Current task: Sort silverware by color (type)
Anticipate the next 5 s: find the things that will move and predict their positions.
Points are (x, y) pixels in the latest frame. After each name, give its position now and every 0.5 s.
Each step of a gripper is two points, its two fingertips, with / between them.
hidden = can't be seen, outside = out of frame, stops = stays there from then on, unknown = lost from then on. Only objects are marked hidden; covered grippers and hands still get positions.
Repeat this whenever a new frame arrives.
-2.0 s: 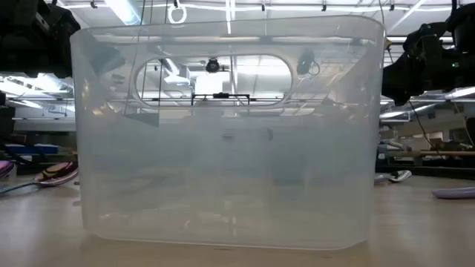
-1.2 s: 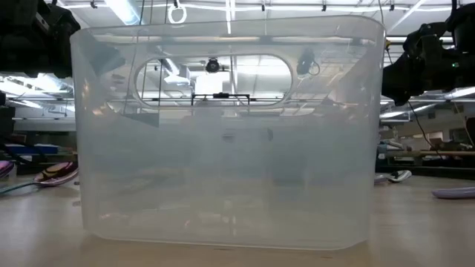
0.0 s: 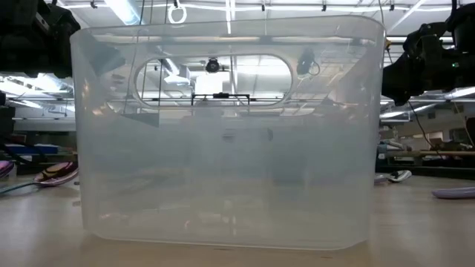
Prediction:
robot's left gripper: (124, 62)/(121, 55) (124, 62)/(121, 55) (124, 59)/(121, 52) (127, 44)/(125, 36) (121, 30)/(121, 23) (130, 15)/(130, 8) (137, 14)/(137, 8) (137, 15)/(137, 10) (136, 13)/(137, 8) stops
robot's right gripper: (360, 79)/(358, 85) (360, 79)/(358, 85) (360, 79)/(358, 85) (359, 64)/(358, 72) (361, 50)/(358, 63) (352, 36)/(350, 49) (343, 63)/(345, 69) (398, 97)/(404, 101) outside outside (457, 126)/(441, 128)

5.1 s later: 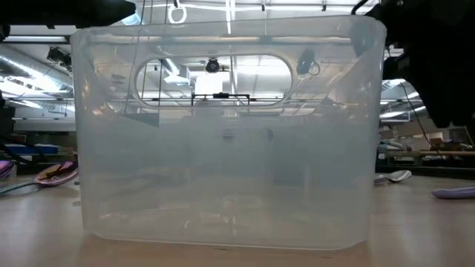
lavender-handled knife: (456, 193) (456, 193) (456, 193) (456, 193) (440, 175) (400, 131) (360, 86) (333, 17) (321, 33) (310, 80) (302, 102)
robot's left gripper: (136, 10)/(137, 6) (136, 10)/(137, 7) (136, 10)/(137, 7) (136, 10)/(137, 7) (136, 10)/(137, 6) (135, 8)/(136, 5) (135, 8)/(136, 5) (135, 14)/(137, 9) (138, 25)/(140, 22) (140, 28)/(141, 25) (139, 31)/(141, 29)
robot's right gripper: (457, 126)/(441, 128) (455, 127)/(421, 129) outside/(437, 157) outside/(463, 181) outside (454, 169)/(445, 169) (346, 84)/(345, 88) (314, 9)/(315, 15) (301, 28)/(304, 33) (296, 80)/(300, 81) (297, 101)/(301, 101)

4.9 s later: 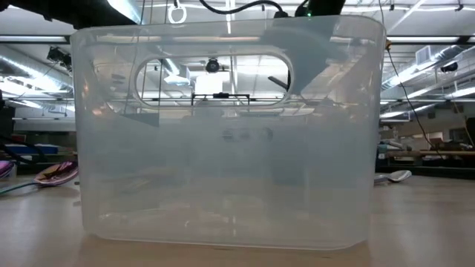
lavender-handled knife: (303, 98) (298, 120) hidden hidden hidden hidden hidden hidden hidden hidden hidden
robot's right gripper: (293, 91)/(297, 91) (295, 130)/(299, 131) (300, 139)/(305, 140) (302, 152)/(307, 153) (303, 153)/(308, 154) (301, 152)/(311, 155) (300, 136)/(311, 139) (365, 109)/(365, 112) (395, 133)/(382, 132) (389, 167)/(375, 161) (385, 183)/(372, 178)

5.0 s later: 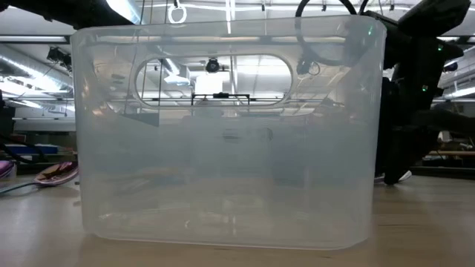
lavender-handled silver spoon: (382, 178) (390, 179) (398, 169) (395, 134) (365, 82) (338, 42) hidden hidden hidden (327, 50) (319, 85)
robot's right gripper: (385, 183)/(372, 178) (392, 185)/(388, 184) (399, 171)/(394, 171) (401, 140)/(396, 141) (359, 85)/(356, 88) (304, 10)/(304, 14) outside outside (316, 2)/(318, 5) (325, 47)/(328, 49) (321, 74)/(325, 76)

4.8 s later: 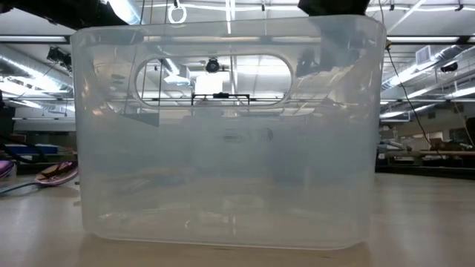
lavender-handled silver spoon: (321, 79) (316, 93) (311, 108) (307, 119) (307, 125) hidden hidden hidden hidden hidden hidden
robot's left gripper: (143, 39)/(145, 37) (143, 39)/(145, 37) (143, 39)/(145, 37) (144, 39)/(145, 37) (144, 39)/(145, 37) (144, 39)/(145, 37) (143, 39)/(145, 37) (143, 39)/(143, 34) (125, 76)/(123, 69) (101, 93)/(101, 86) (66, 104)/(69, 101)
robot's right gripper: (324, 67)/(328, 69) (317, 84)/(321, 86) (311, 106)/(315, 108) (305, 124)/(309, 126) (306, 137)/(310, 139) (309, 145)/(314, 147) (308, 144)/(316, 149) (302, 112)/(310, 121) (309, 70)/(313, 77) (310, 67)/(313, 71) (302, 49)/(303, 56)

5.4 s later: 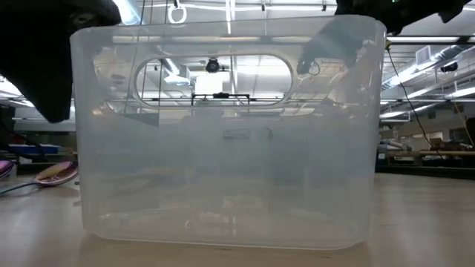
iridescent metal spoon: (41, 179) (41, 179) (41, 179) (41, 179) (43, 181) (54, 168) (96, 132) (148, 93) (189, 71) (215, 76) (236, 80)
robot's left gripper: (55, 123)/(61, 122) (27, 164)/(44, 165) (23, 170)/(48, 172) (15, 193)/(39, 196) (19, 202)/(34, 205) (36, 183)/(38, 184) (101, 130)/(102, 130) (156, 77)/(157, 77) (187, 79)/(188, 79) (229, 82)/(230, 82) (242, 81)/(243, 80)
robot's right gripper: (304, 48)/(305, 54) (308, 57)/(309, 61) (311, 53)/(310, 57) (312, 52)/(311, 56) (313, 48)/(311, 53) (315, 47)/(313, 52) (316, 48)/(314, 53) (318, 51)/(315, 55) (321, 62)/(319, 66) (323, 66)/(321, 70) (326, 71)/(324, 75)

